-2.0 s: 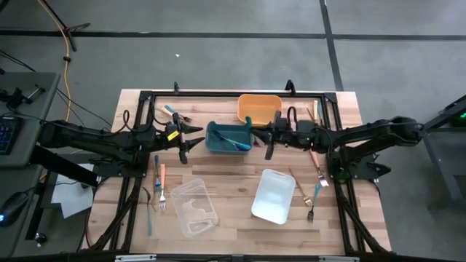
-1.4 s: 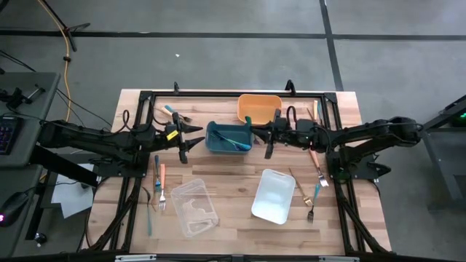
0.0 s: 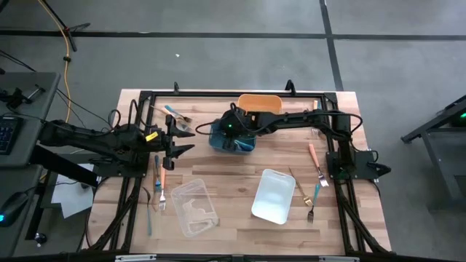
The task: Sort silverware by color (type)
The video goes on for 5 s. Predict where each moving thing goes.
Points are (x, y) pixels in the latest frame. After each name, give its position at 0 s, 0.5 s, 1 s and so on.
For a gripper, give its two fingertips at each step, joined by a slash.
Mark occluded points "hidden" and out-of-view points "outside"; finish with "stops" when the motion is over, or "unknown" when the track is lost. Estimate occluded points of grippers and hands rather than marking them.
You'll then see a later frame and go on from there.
robot's left gripper: (195, 135)/(195, 145) (195, 135)/(195, 145) (196, 136)/(196, 145) (200, 139)/(200, 148) (202, 137)/(203, 146) (177, 141)/(183, 146) (159, 156)/(165, 161) (157, 165)/(158, 168) (154, 170)/(154, 170) (157, 171)/(157, 171) (167, 169)/(167, 169)
robot's right gripper: (225, 131)/(225, 131) (224, 135)/(225, 132) (240, 140)/(241, 133) (244, 142)/(245, 135) stops

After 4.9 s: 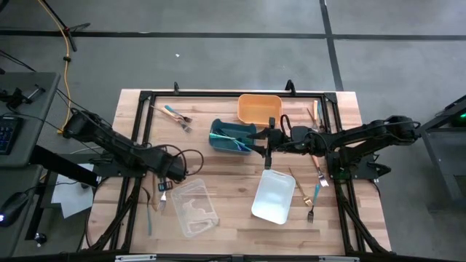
robot's left gripper: (166, 169)/(166, 169) (171, 160)/(171, 160) (164, 164)/(166, 168) (166, 166)/(170, 171) (166, 163)/(170, 167) (161, 167)/(166, 170) (162, 166)/(167, 170) (163, 165)/(168, 168) (162, 164)/(167, 168) (166, 166)/(170, 170) (169, 169)/(174, 173)

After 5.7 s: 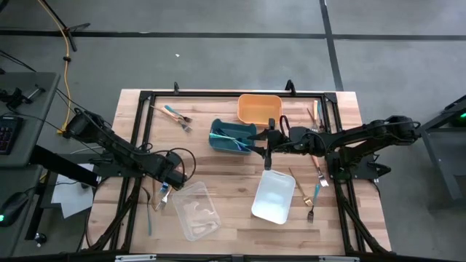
metallic blue fork: (168, 177) (167, 175) (175, 155) (206, 138) (217, 134) (221, 133) (234, 129) (235, 134) stops
robot's left gripper: (167, 171)/(171, 175) (169, 171)/(169, 171) (179, 151)/(179, 151) (216, 136)/(216, 136) (219, 134)/(219, 134) (220, 128)/(220, 128) (229, 131)/(229, 131) (232, 134)/(232, 134) (231, 130)/(230, 135) (222, 132)/(223, 140) (212, 134)/(213, 143)

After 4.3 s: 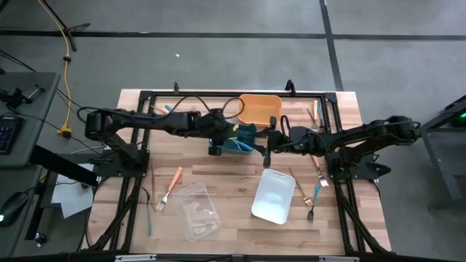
robot's left gripper: (228, 129)/(227, 137) (216, 133)/(217, 142) (211, 134)/(212, 142) stops
robot's right gripper: (246, 143)/(247, 136) (246, 143)/(247, 136) (246, 144)/(247, 136) (246, 139)/(248, 132) (282, 111)/(288, 108) (305, 121)/(312, 121) (308, 128)/(314, 128) (311, 132)/(317, 131) (312, 132)/(317, 131) (315, 132)/(315, 132) (307, 130)/(307, 130)

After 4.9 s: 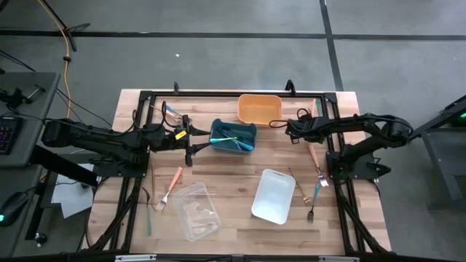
orange-handled fork: (312, 117) (300, 107) (269, 113) (261, 119) (259, 116) (259, 109) (262, 112) stops
robot's right gripper: (309, 132)/(309, 132) (300, 124)/(300, 124) (271, 131)/(271, 131) (263, 137)/(263, 137) (272, 125)/(272, 125) (267, 121)/(267, 121) (273, 119)/(273, 119) (276, 120)/(276, 120) (278, 118)/(278, 113) (279, 123)/(281, 114) (269, 131)/(272, 122)

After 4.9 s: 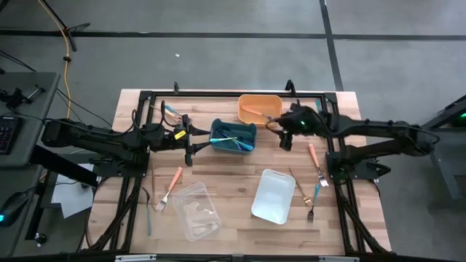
robot's left gripper: (211, 134)/(212, 142) (211, 133)/(212, 142) (211, 133)/(212, 142) (210, 135)/(211, 143) (172, 170)/(177, 175) (172, 169)/(178, 174) (176, 167)/(181, 172) (175, 169)/(181, 174) (175, 169)/(177, 171) (184, 165)/(186, 167) (199, 134)/(201, 136)
robot's right gripper: (272, 131)/(275, 122) (263, 130)/(266, 121) stops

